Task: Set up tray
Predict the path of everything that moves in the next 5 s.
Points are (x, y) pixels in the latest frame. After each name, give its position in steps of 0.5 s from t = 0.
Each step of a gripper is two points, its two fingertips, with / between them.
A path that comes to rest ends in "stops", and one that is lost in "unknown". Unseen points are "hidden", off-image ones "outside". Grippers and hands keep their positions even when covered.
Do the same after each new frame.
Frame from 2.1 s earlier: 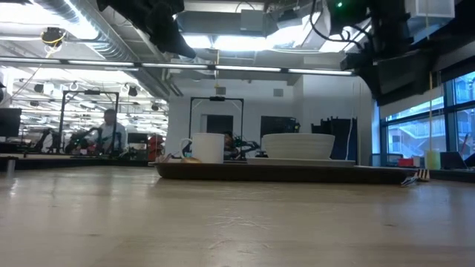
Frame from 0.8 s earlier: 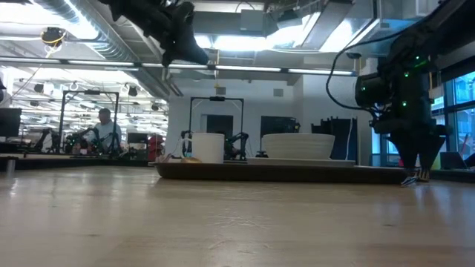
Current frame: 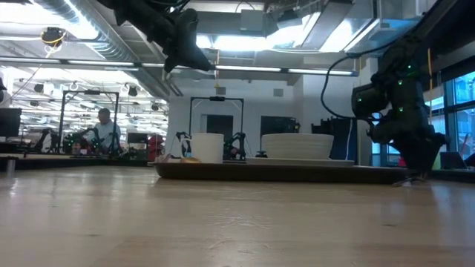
metal fork: (410, 179) (399, 179) (438, 161) (383, 89) (273, 21) (237, 24) (219, 33) (214, 45) (208, 56) (200, 94) (193, 127)
robot's left gripper: (209, 70)/(210, 68) (209, 70)/(210, 68) (209, 70)/(210, 68) (209, 68)/(210, 67) (227, 29)/(228, 14) (231, 25)/(232, 8) (231, 25)/(232, 7) (232, 16)/(232, 15) (221, 52)/(221, 51) (200, 92)/(200, 92) (207, 107)/(207, 107)
robot's right gripper: (418, 182)/(425, 182) (417, 179)/(421, 180) (438, 158)/(438, 158) (384, 87)/(384, 87) (298, 18)/(298, 18) (240, 18)/(240, 18) (229, 4)/(229, 4) (227, 4)/(227, 4) (248, 22)/(250, 26) (255, 22)/(257, 27) (254, 22)/(256, 26)

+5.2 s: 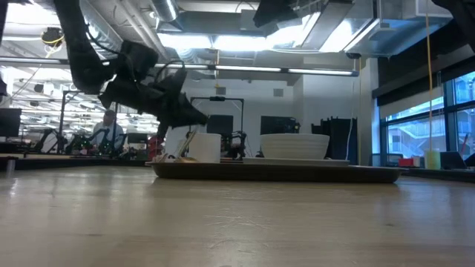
metal fork: (190, 140) (197, 142) (197, 146) (192, 155) (190, 159) (193, 159) stops
robot's left gripper: (208, 122)/(208, 122) (208, 131)/(208, 130) (210, 139)/(210, 139) (203, 149)/(204, 148) (203, 150)/(203, 150) (207, 127)/(208, 125) (214, 9)/outside (205, 49)/(212, 45) (198, 107)/(209, 107) (192, 153)/(204, 155) (188, 165)/(200, 168)
robot's right gripper: (254, 22)/(256, 27) (254, 22)/(256, 27) (254, 22)/(256, 27) (254, 22)/(256, 27) (254, 22)/(256, 27) (263, 28)/(265, 32) (270, 31)/(271, 35) (283, 36)/(283, 40) (285, 42)/(286, 46) stops

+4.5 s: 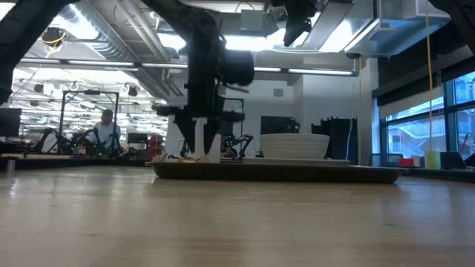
metal fork: (193, 159) (194, 161) (195, 162) (196, 162) (199, 163) (203, 163) stops
robot's left gripper: (193, 151)/(205, 153) (188, 164)/(201, 167) (190, 166)/(196, 168) (193, 168)/(194, 168) (202, 159)/(203, 160) (206, 160)/(208, 160) (210, 166)/(212, 166) (202, 166)/(205, 166) (198, 161)/(205, 162) (229, 142)/(234, 141) (225, 156)/(227, 156)

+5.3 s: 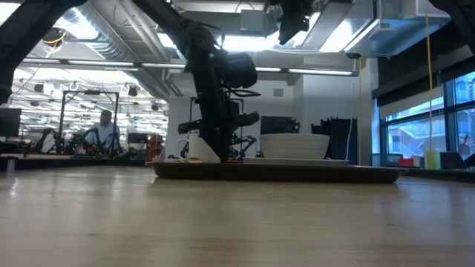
robot's left gripper: (223, 160)/(225, 160) (228, 163)/(230, 163) (224, 167)/(225, 166) (221, 167)/(222, 167) (222, 158)/(224, 158) (192, 75)/(193, 74) (157, 51)/(157, 51) (160, 101)/(159, 95) (176, 141)/(172, 140) (172, 159)/(171, 159) (165, 169)/(164, 169)
robot's right gripper: (279, 41)/(281, 45) (279, 41)/(281, 45) (279, 41)/(281, 45) (279, 41)/(281, 45) (279, 41)/(281, 45) (271, 21)/(273, 28) outside/(277, 7) (268, 6)/(268, 16) (272, 24)/(274, 34) (274, 27)/(275, 37) (274, 28)/(275, 38)

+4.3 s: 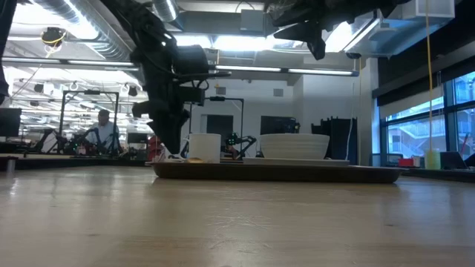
robot's left gripper: (176, 154)/(173, 154) (165, 167)/(165, 167) (171, 169)/(171, 169) (178, 133)/(177, 133) (176, 57)/(177, 55) (139, 57)/(139, 56) (132, 75)/(132, 75) (132, 90)/(132, 90) stops
robot's right gripper: (273, 26)/(275, 36) (274, 28)/(275, 38) (274, 28)/(275, 38) (280, 39)/(281, 48) (319, 18)/(317, 28) (352, 29)/(347, 39) (372, 22)/(365, 32) (379, 23)/(373, 33) (370, 47)/(366, 55) (362, 78)/(362, 84) (362, 78)/(362, 84)

